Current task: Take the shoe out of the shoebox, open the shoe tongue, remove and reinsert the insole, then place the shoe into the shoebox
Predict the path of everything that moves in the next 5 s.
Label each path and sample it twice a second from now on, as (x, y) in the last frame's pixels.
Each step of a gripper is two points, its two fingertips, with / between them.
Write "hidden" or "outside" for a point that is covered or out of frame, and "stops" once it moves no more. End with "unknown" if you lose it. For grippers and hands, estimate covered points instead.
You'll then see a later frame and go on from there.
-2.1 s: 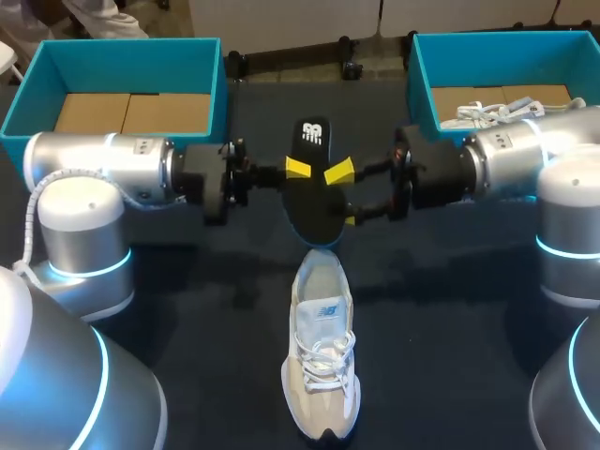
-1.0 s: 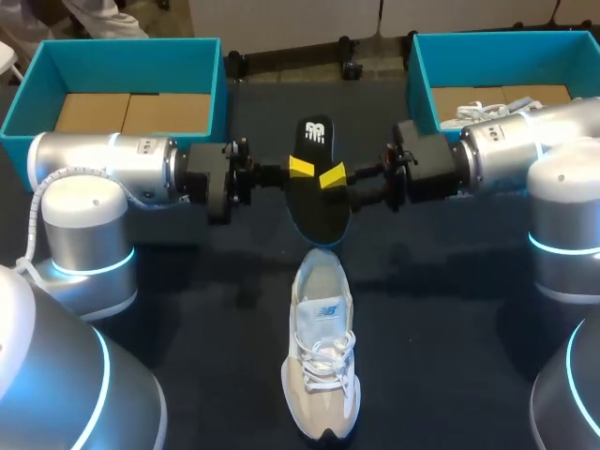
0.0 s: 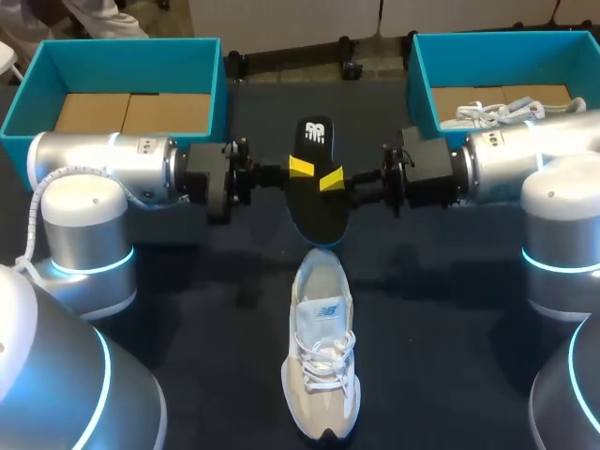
black insole: (317, 185) (316, 183) (320, 180) (324, 178) (328, 177) (329, 180) (327, 188) (324, 184) (325, 184) (326, 186) (326, 193)
robot's left gripper: (313, 172)/(313, 174) (313, 172)/(313, 174) (311, 170)/(311, 172) (289, 159)/(283, 190) (270, 177)/(246, 212) (273, 179)/(245, 222) (262, 181)/(233, 228) (264, 181)/(234, 226) (263, 190)/(235, 234) (263, 201)/(238, 242) (268, 219)/(243, 259)
robot's right gripper: (320, 188)/(323, 197) (318, 186)/(320, 192) (316, 187)/(317, 189) (326, 183)/(326, 184) (331, 182)/(332, 183) (331, 192)/(331, 193) (329, 200)/(329, 200) (326, 202)/(326, 202) (327, 199)/(328, 199) (327, 209)/(328, 209) (328, 212)/(329, 212)

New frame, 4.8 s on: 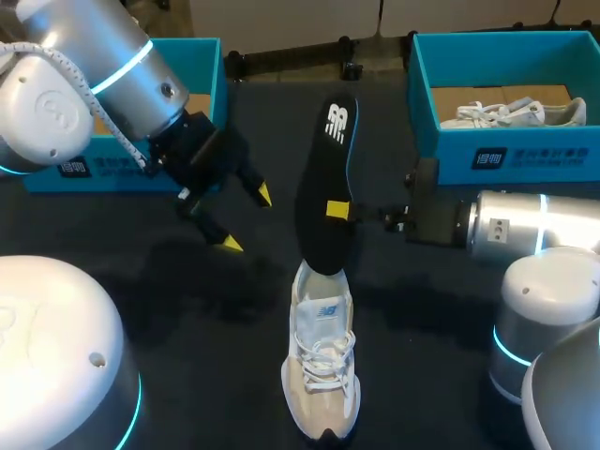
black insole: (327, 188) (324, 199) (321, 206) (317, 211) (313, 215) (315, 214) (317, 214) (320, 214) (323, 216) (327, 225) (330, 235)
robot's left gripper: (265, 208)/(239, 248) (267, 237)/(244, 276) (268, 245)/(247, 283) (272, 262)/(252, 300) (274, 271)/(255, 309) (274, 271)/(255, 309) (274, 271)/(255, 309) (276, 268)/(259, 308) (276, 272)/(260, 313) stops
robot's right gripper: (328, 209)/(328, 209) (324, 221)/(325, 221) (320, 231)/(321, 231) (315, 239)/(315, 238) (309, 244)/(309, 244) (312, 252)/(313, 252) (315, 246)/(316, 246) (320, 238)/(321, 238) (323, 241)/(324, 241) (325, 245)/(326, 245) (328, 256)/(329, 256)

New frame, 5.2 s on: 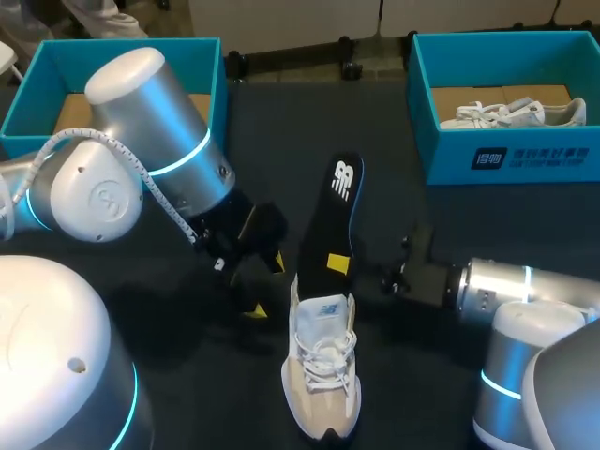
black insole: (330, 240) (326, 255) (326, 263) (321, 265) (316, 263) (316, 262) (318, 268) (320, 279) (319, 286) (318, 291) (319, 299)
robot's right gripper: (329, 261)/(329, 261) (327, 279)/(328, 279) (327, 290)/(328, 290) (321, 294)/(324, 291) (315, 287)/(319, 282) (311, 277)/(315, 272) (306, 264)/(307, 264) (311, 287)/(311, 287) (305, 291)/(309, 288) (308, 273)/(312, 270) (312, 274)/(312, 274)

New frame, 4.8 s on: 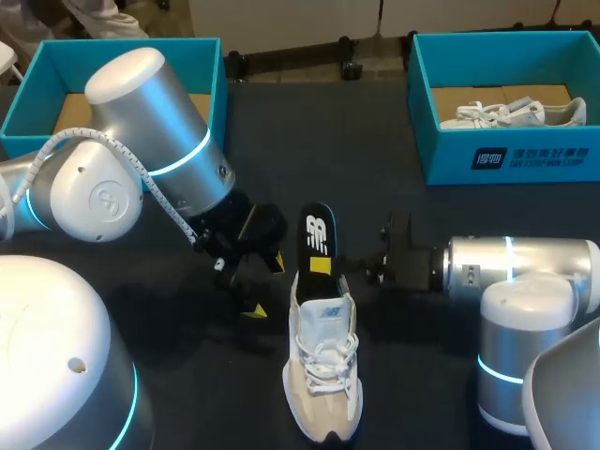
black insole: (319, 291) (320, 311) (319, 313) (320, 315) (320, 319) (320, 327) (320, 331) (321, 335) (321, 338) (320, 344) (320, 347)
robot's right gripper: (311, 266)/(311, 266) (311, 290)/(312, 290) (307, 291)/(313, 288) (309, 273)/(310, 273) (316, 284)/(316, 284) (309, 292)/(313, 289) (315, 276)/(315, 276) (310, 294)/(311, 294) (311, 284)/(317, 283) (314, 287)/(315, 287) (310, 293)/(314, 293)

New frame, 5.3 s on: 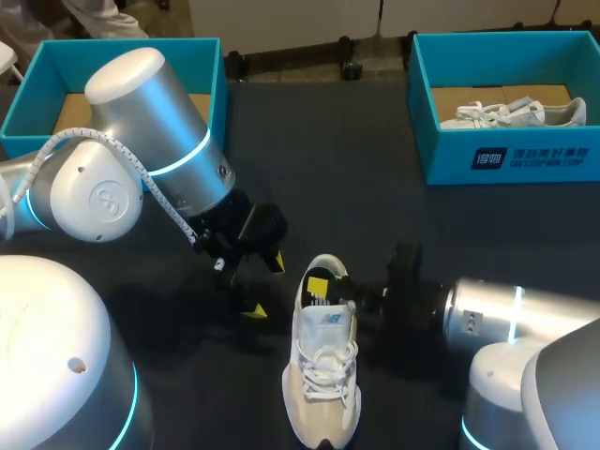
robot's left gripper: (277, 274)/(262, 314) (277, 274)/(262, 314) (277, 274)/(262, 314) (277, 274)/(262, 314) (273, 274)/(258, 314) (252, 263)/(233, 302) (224, 248)/(194, 283) (197, 225)/(158, 256) (136, 196)/(87, 220) (123, 185)/(72, 206) (124, 184)/(73, 205)
robot's right gripper: (308, 286)/(318, 283) (311, 272)/(323, 268) (330, 247)/(340, 247) (347, 232)/(356, 235) (362, 227)/(370, 229) (363, 233)/(363, 233) (362, 236)/(362, 236) (352, 228)/(352, 228) (314, 247)/(314, 247) (309, 264)/(309, 264) (317, 268)/(317, 268)

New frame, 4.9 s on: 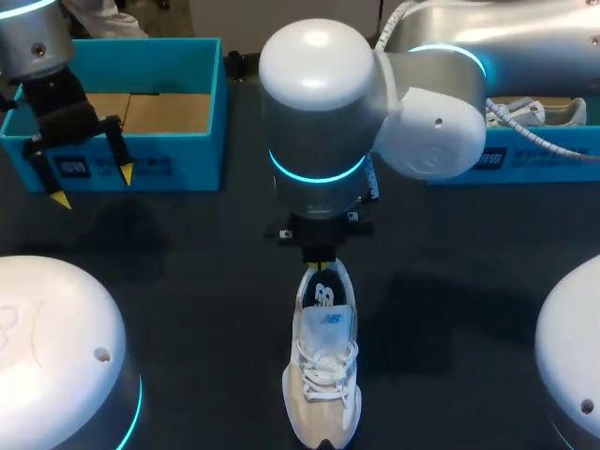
robot's left gripper: (124, 184)/(72, 205) (131, 180)/(81, 202) (129, 170)/(81, 193) (127, 165)/(78, 187) stops
robot's right gripper: (318, 266)/(318, 266) (319, 271)/(319, 271) (328, 282)/(328, 282) (332, 290)/(332, 290) (329, 291)/(329, 291) (333, 306)/(333, 306) (326, 306)/(326, 306) (322, 312)/(322, 312) (332, 304)/(332, 304) (337, 305)/(340, 305) (316, 315)/(350, 316)

